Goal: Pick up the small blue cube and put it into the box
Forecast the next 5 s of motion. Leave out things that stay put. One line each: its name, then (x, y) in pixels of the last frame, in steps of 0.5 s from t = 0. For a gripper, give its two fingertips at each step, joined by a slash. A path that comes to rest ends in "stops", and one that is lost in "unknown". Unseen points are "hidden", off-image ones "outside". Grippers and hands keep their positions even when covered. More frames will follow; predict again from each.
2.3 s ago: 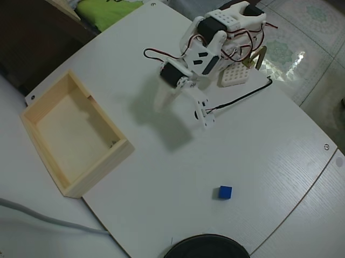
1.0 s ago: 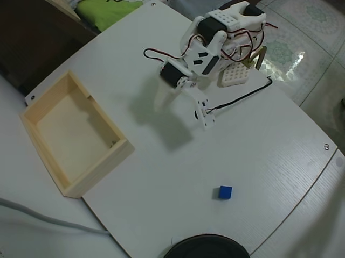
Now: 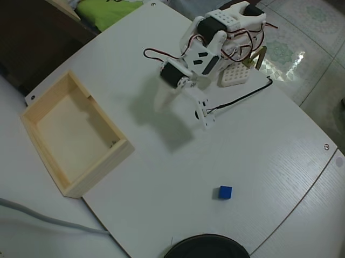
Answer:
white robot gripper: (156, 111)/(160, 108) (140, 78)/(144, 77) (152, 88)/(156, 84) (204, 151)/(203, 143) (217, 168)/(214, 154) (235, 187)/(227, 165) (232, 195)/(225, 174) (229, 200)/(222, 181) (228, 199)/(222, 184) (228, 199)/(223, 187) (228, 206)/(224, 193)

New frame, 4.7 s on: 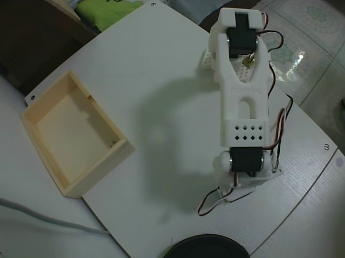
small blue cube: hidden hidden (205, 210) (119, 176) (60, 120) (73, 124) (85, 129) (90, 131) stops
white robot gripper: (228, 199)/(224, 188) (229, 210)/(224, 197) (209, 218)/(203, 204) (115, 184)/(120, 168) (55, 126)/(66, 113) (53, 127)/(70, 110) (51, 127)/(73, 107) (49, 114)/(74, 94) (47, 91)/(72, 75) (46, 68)/(69, 56) (119, 78)/(133, 69)

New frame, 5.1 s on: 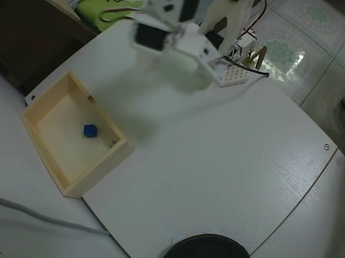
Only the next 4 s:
white robot gripper: (138, 82)/(149, 73) (157, 106)/(161, 102) (150, 109)/(154, 106) stops

